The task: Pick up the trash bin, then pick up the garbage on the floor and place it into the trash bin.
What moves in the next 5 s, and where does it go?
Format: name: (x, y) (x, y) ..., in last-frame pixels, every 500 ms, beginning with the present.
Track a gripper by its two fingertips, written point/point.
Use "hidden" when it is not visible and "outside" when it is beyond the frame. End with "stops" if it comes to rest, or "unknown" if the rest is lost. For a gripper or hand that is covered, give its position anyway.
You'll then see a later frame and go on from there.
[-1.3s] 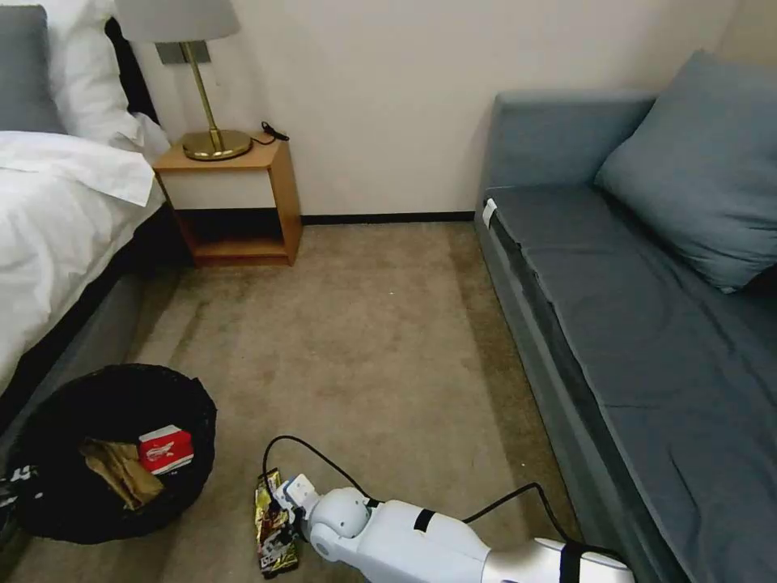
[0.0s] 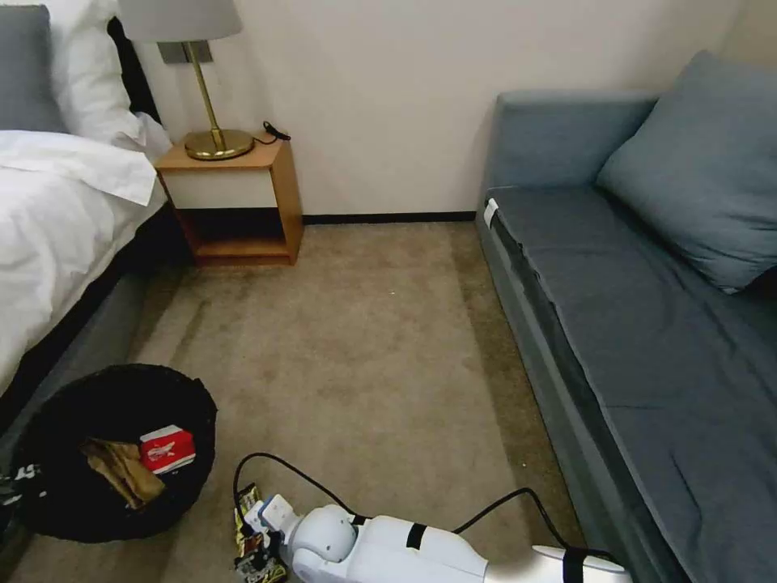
trash bin with black liner: (115, 453) (115, 453) (115, 453) (116, 453) (118, 449) (123, 447) (140, 447) (151, 446) stops
gold snack wrapper: (259, 538) (258, 540) (258, 542) (257, 540) (265, 509) (273, 465) (287, 368) (151, 375) (175, 442) (182, 454) (183, 456)
robot's left gripper: (40, 456)/(42, 455) (40, 453)/(42, 452) (37, 455)/(39, 454) (39, 456)/(41, 455) (44, 452)/(46, 451) (47, 449)/(49, 448) (68, 447)/(70, 446) (81, 445)/(83, 444) (82, 441)/(84, 440) (84, 446)/(86, 445) (83, 459)/(84, 458)
robot's right gripper: (265, 522)/(235, 561) (282, 526)/(253, 565) (278, 544)/(268, 558) (267, 554)/(267, 554) (244, 525)/(244, 525) (305, 465)/(305, 465) (323, 373)/(323, 373) (181, 394)/(181, 394) (194, 394)/(172, 408) (334, 323)/(289, 350) (529, 341)/(473, 352)

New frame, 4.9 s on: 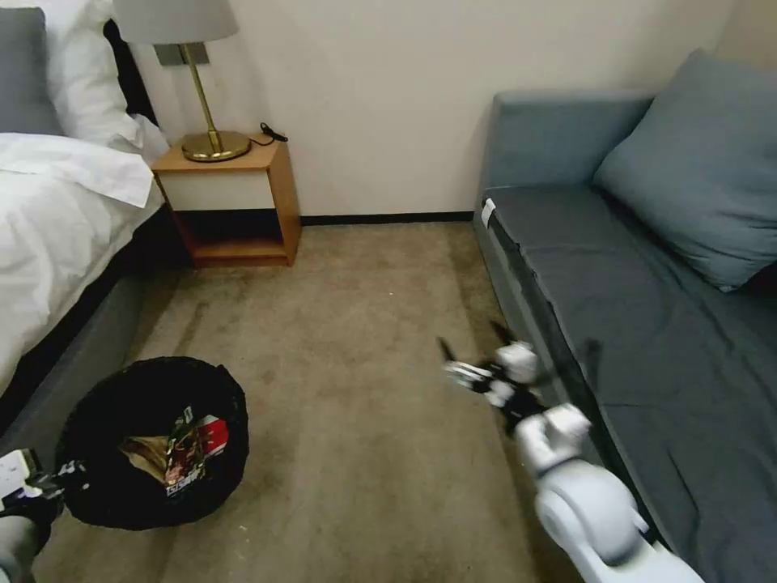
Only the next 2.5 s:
trash bin with black liner: (152, 443) (143, 452) (136, 471) stops
gold snack wrapper: (185, 454) (178, 462) (170, 477) (166, 474) stops
robot's left gripper: (84, 456)/(85, 455) (74, 467)/(76, 466) (72, 499)/(73, 498) (40, 503)/(73, 476) (31, 438)/(103, 405) (163, 390)/(234, 386)
robot's right gripper: (511, 330)/(458, 343) (537, 361)/(481, 371) stops

